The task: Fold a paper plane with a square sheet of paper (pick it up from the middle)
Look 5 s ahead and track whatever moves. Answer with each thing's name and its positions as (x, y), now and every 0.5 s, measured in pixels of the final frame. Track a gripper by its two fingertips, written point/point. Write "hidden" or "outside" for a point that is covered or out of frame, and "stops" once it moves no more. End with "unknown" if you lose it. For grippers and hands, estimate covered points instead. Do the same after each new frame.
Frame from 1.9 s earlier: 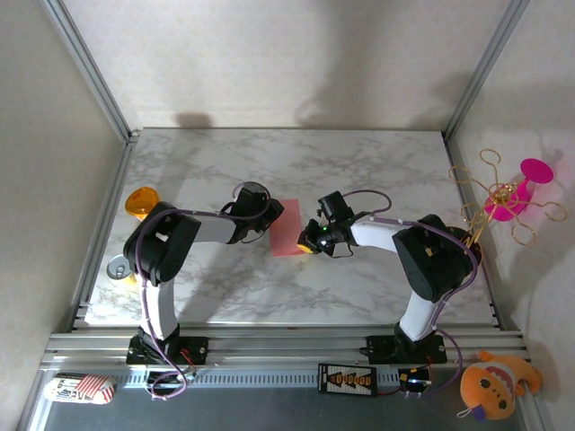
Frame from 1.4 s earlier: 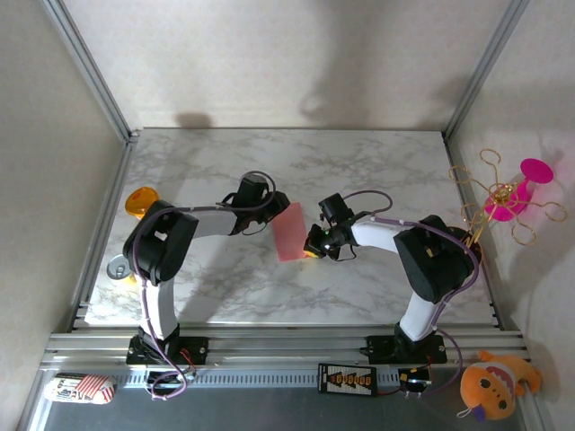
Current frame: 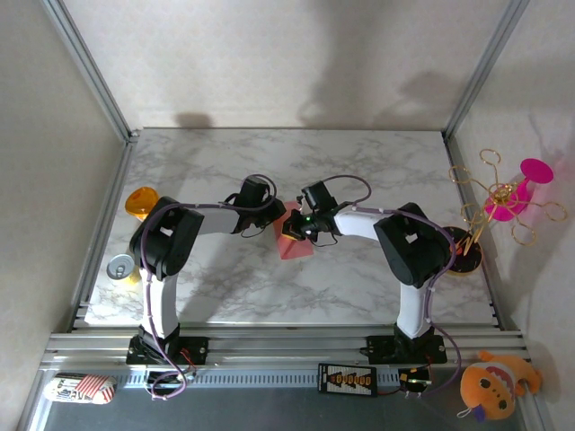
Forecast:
robot's left gripper: (279, 213)/(283, 211) (280, 213)/(283, 211) (280, 213)/(283, 211) (280, 213)/(283, 211) (280, 213)/(283, 211) (280, 213)/(283, 211) (280, 213)/(283, 211) (280, 213)/(283, 211) (280, 213)/(283, 211) (266, 198)/(271, 193) (262, 197)/(266, 193)

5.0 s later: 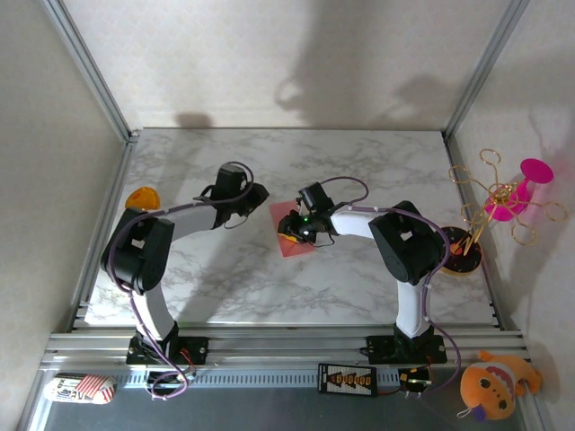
robot's left gripper: (263, 198)/(266, 194) (279, 227)/(280, 226) (281, 231)/(281, 231) (279, 233)/(279, 233) (279, 232)/(279, 232) (279, 230)/(279, 230) (288, 227)/(289, 226) (290, 243)/(291, 243) (287, 248)/(287, 248) stops
robot's right gripper: (280, 233)/(286, 236) (286, 236)/(286, 237) (286, 236)/(286, 237) (286, 236)/(286, 236) (291, 231)/(291, 231) (297, 234)/(298, 235) (297, 235)/(298, 235) (297, 235)/(298, 235) (297, 235)/(298, 235) (297, 235)/(298, 235) (295, 231)/(295, 231)

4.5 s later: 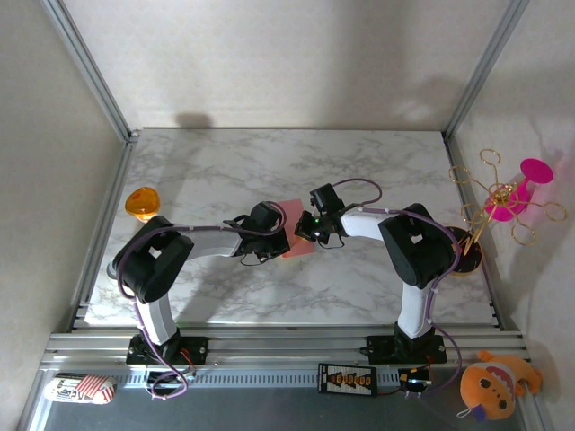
robot's left gripper: (286, 249)/(286, 249) (286, 249)/(286, 249) (286, 249)/(286, 249) (287, 249)/(287, 249) (287, 249)/(287, 249) (293, 241)/(293, 241) (294, 243)/(295, 243) (288, 252)/(288, 251) (278, 257)/(278, 257) (285, 246)/(285, 246) (284, 247)/(284, 247)
robot's right gripper: (297, 235)/(298, 235) (295, 231)/(295, 231) (296, 233)/(296, 234) (320, 212)/(320, 212) (296, 225)/(296, 225) (298, 231)/(298, 231) (298, 231)/(298, 231) (298, 231)/(299, 231) (298, 231)/(298, 231) (298, 230)/(298, 230) (296, 226)/(296, 226)

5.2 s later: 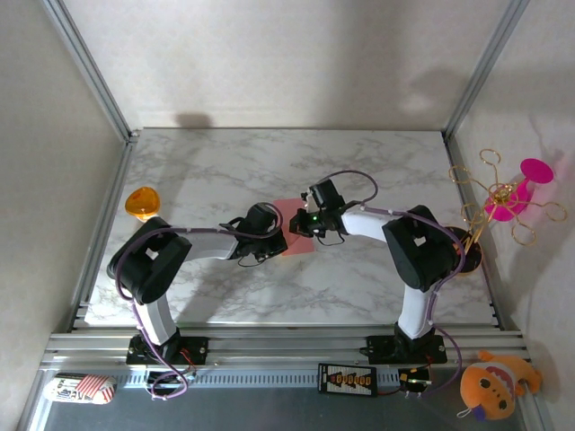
pink sheet of paper: (292, 227) (293, 227) (293, 228) (293, 228) (293, 229) (293, 228) (293, 226) (295, 217) (294, 206) (290, 189) (291, 186)
robot's left gripper: (284, 247)/(284, 247) (284, 249)/(284, 249) (284, 249)/(284, 249) (286, 227)/(288, 226) (281, 229)/(281, 229) (281, 229)/(281, 229) (281, 228)/(281, 228) (277, 224)/(278, 224) (260, 214)/(269, 199) (282, 206)/(287, 193) (285, 202)/(289, 195)
robot's right gripper: (290, 230)/(290, 230) (294, 236)/(294, 236) (319, 216)/(319, 217) (313, 221)/(321, 226) (301, 228)/(309, 234) (297, 232)/(303, 237) (292, 231)/(296, 235) (292, 233)/(292, 233) (296, 199)/(296, 199) (292, 192)/(292, 192) (292, 189)/(292, 189)

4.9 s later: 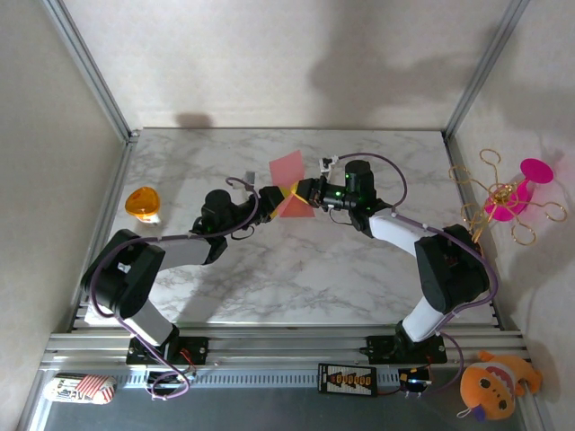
pink sheet of paper: (291, 186) (292, 187) (262, 180) (244, 194) (240, 213) (240, 213) (240, 213) (258, 219) (287, 224) stops
robot's left gripper: (285, 202)/(289, 194) (284, 199)/(285, 197) (265, 193)/(266, 193) (236, 197)/(237, 197) (256, 221)/(270, 222) (218, 201)/(241, 189) (185, 210)/(208, 191) (189, 211)/(211, 191) (214, 214)/(233, 196) (252, 238)/(269, 223) (268, 249)/(278, 240)
robot's right gripper: (291, 190)/(292, 190) (295, 188)/(298, 191) (324, 181)/(340, 189) (331, 178)/(351, 188) (334, 178)/(353, 187) (294, 198)/(310, 203) (237, 218)/(250, 220) (240, 224)/(253, 224) (284, 232)/(296, 232) (289, 223)/(299, 225) (290, 230)/(301, 233)

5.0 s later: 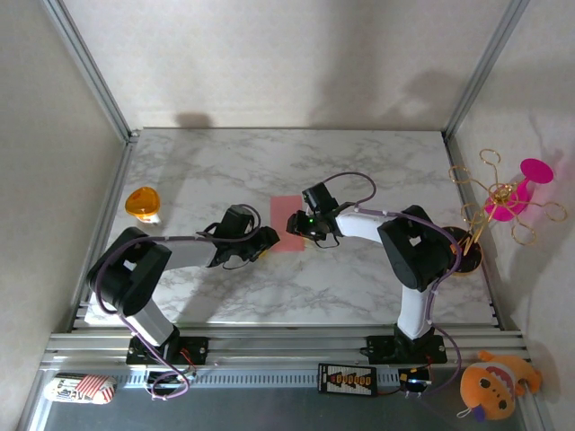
robot's left gripper: (268, 248)/(278, 240) (269, 247)/(279, 241) (271, 247)/(282, 240) (274, 246)/(285, 240) (275, 236)/(280, 232) (276, 229)/(279, 227) (275, 227)/(275, 227) stops
robot's right gripper: (290, 230)/(301, 233) (291, 230)/(301, 233) (291, 230)/(301, 233) (291, 230)/(301, 233) (292, 230)/(301, 233) (292, 230)/(301, 233) (290, 229)/(301, 232) (288, 213)/(307, 209) (275, 247)/(291, 228) (280, 246)/(290, 230) (283, 239)/(286, 234)

